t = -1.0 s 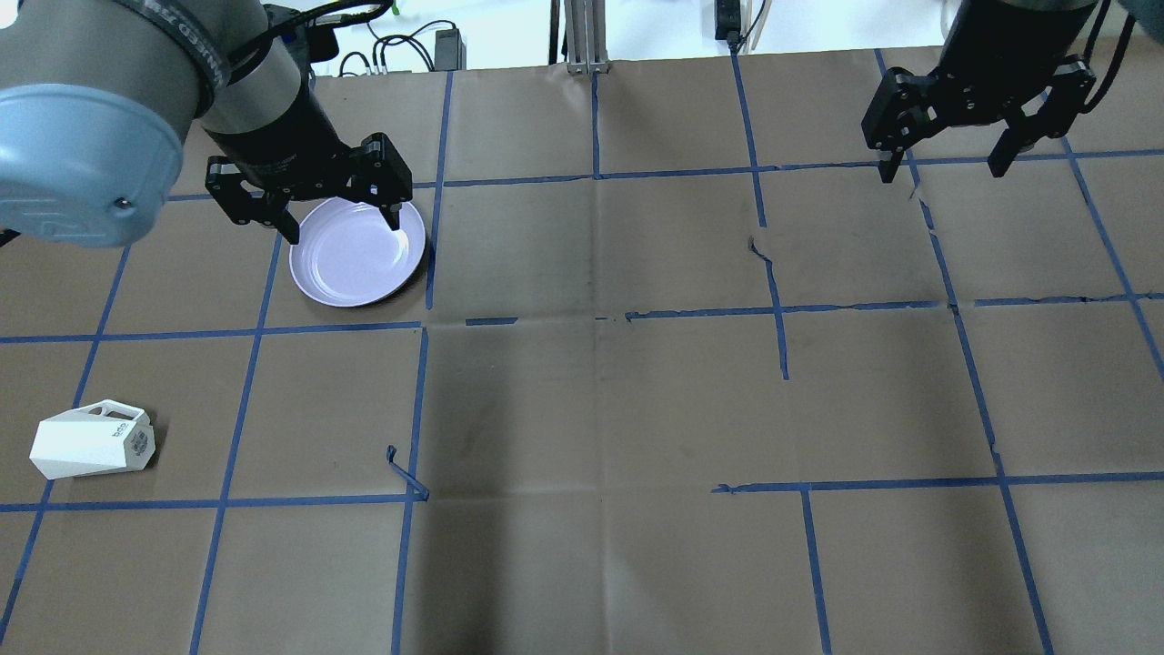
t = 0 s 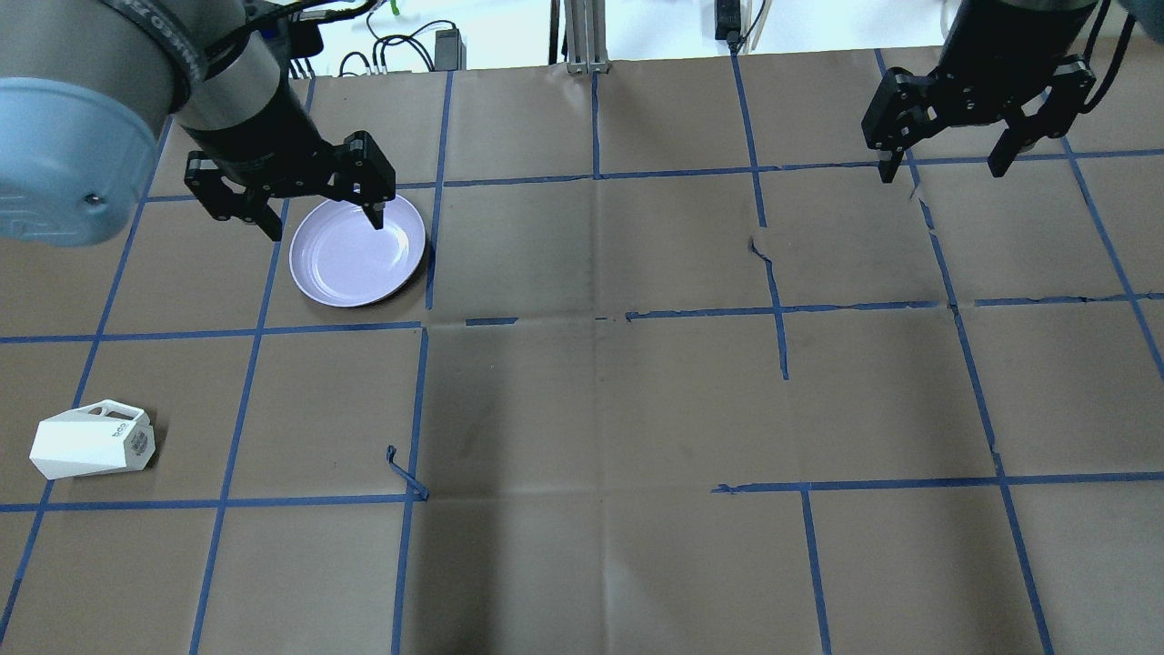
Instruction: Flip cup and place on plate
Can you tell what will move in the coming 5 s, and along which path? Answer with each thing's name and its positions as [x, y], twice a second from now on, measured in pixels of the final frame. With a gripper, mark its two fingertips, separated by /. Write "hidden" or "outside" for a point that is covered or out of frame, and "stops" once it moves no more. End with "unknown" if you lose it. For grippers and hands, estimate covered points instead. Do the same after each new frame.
white faceted cup: [93, 440] [93, 440] [93, 440] [93, 440] [93, 440] [93, 440] [93, 440] [93, 440] [93, 440] [86, 437] [43, 414]
robot's left gripper: [265, 232]/[358, 222] [81, 241]/[175, 240] outside outside outside outside [39, 446]/[21, 429] [65, 449]/[40, 432] [69, 443]/[62, 438] [61, 437]/[60, 436] [4, 411]/[2, 409]

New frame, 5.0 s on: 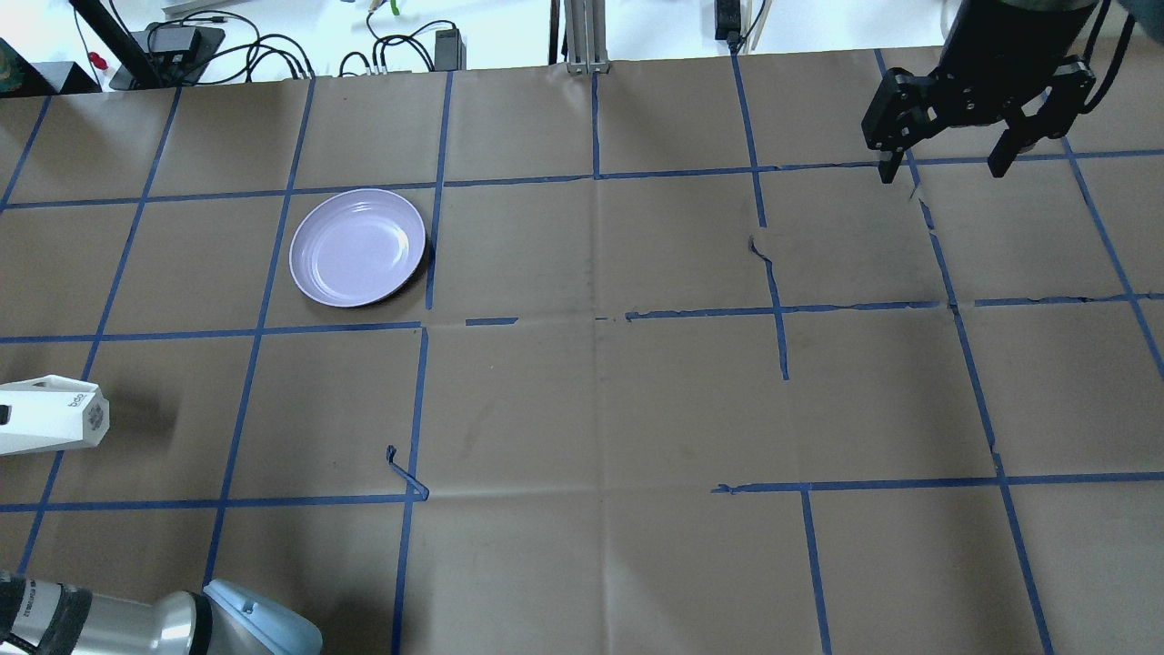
white faceted cup: [44, 415] [12, 390] [74, 297] [144, 213] [225, 164] [287, 150] [328, 191] [340, 223] stops
robot's left gripper: [6, 412]/[4, 411] outside [13, 302]/[12, 300] [147, 188]/[148, 186] [264, 136]/[267, 135] [314, 135]/[318, 135] [348, 176]/[351, 177] [362, 216]/[365, 216] [350, 217]/[374, 221] [303, 190]/[365, 201] [249, 197]/[331, 202]

